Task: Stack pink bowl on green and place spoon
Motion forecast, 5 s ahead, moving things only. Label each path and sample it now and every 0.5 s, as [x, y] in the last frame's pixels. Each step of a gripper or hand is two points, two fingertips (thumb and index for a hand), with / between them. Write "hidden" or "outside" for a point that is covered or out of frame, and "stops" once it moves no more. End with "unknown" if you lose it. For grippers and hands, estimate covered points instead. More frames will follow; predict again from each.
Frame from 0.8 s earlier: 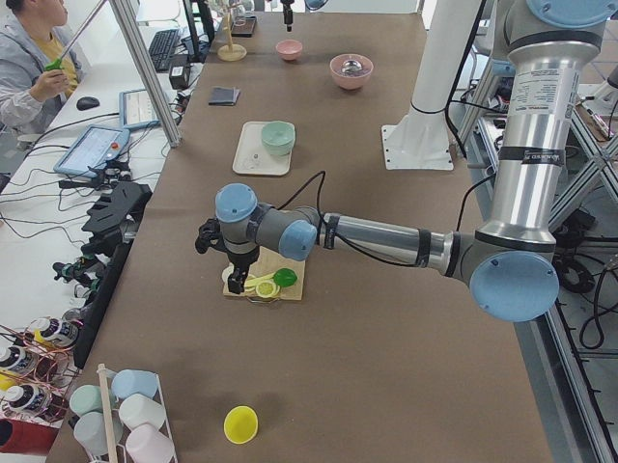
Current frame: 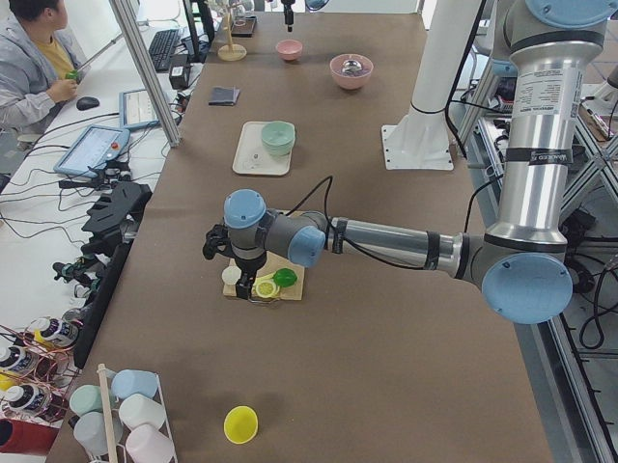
small pink bowl: [289, 49] [289, 49] [289, 50] [290, 51] [291, 52] [275, 53] [271, 66] [272, 84] [273, 100] [276, 111] [279, 122]
white spoon: hidden hidden hidden hidden hidden [272, 220] [272, 220] [272, 220] [272, 216] [271, 202] [269, 187]
left gripper: [242, 298]/[246, 291] [242, 298]/[246, 291] [242, 298]/[246, 291] [242, 297]/[246, 290] [242, 296]/[246, 289] [248, 259]/[250, 254] [253, 243]/[254, 238] [259, 236]/[259, 231] [262, 226]/[262, 222] [261, 210]/[262, 206] [260, 193]/[261, 189]
right gripper: [288, 31]/[291, 31] [290, 35]/[293, 35] [290, 39]/[293, 38] [290, 42]/[292, 41] [289, 46]/[292, 44] [275, 48]/[278, 47] [272, 62]/[275, 60] [275, 80]/[278, 78] [278, 96]/[281, 93] [280, 106]/[284, 103] [283, 115]/[287, 112]
human hand on the left: [71, 80]/[77, 85] [69, 85]/[74, 89] [72, 89]/[79, 93] [80, 92]/[88, 96] [88, 95]/[97, 100] stops
human hand on the right: outside outside outside outside [77, 54]/[85, 58] [138, 42]/[148, 39] [158, 39]/[169, 34] stops

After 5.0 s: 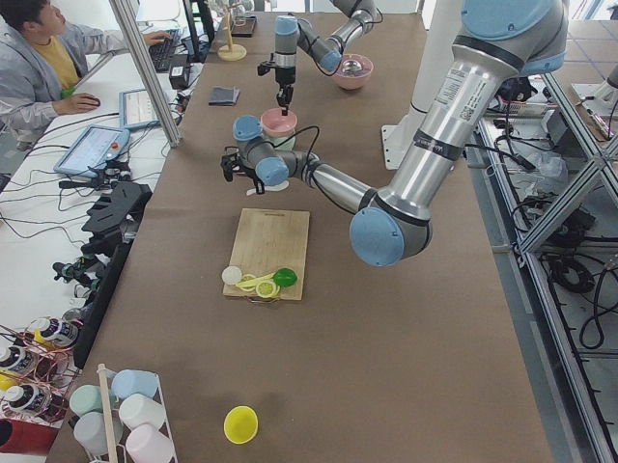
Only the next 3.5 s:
small pink bowl: [279, 122] [279, 130] [279, 135] [279, 134] [278, 131] stops
white spoon: [269, 188] [271, 156] [272, 136] stops
left gripper: [260, 194]/[261, 190] [262, 160]/[263, 156] [264, 138]/[265, 133] [261, 151]/[263, 146] [248, 202]/[251, 197] [239, 248]/[243, 242] [242, 283]/[246, 276] [243, 305]/[247, 298]
right gripper: [283, 116]/[287, 113] [279, 101]/[284, 99] [276, 84]/[282, 82] [273, 61]/[280, 60] [274, 44]/[278, 43] [275, 30]/[278, 30] [279, 26]/[282, 26] [281, 23]/[284, 23]

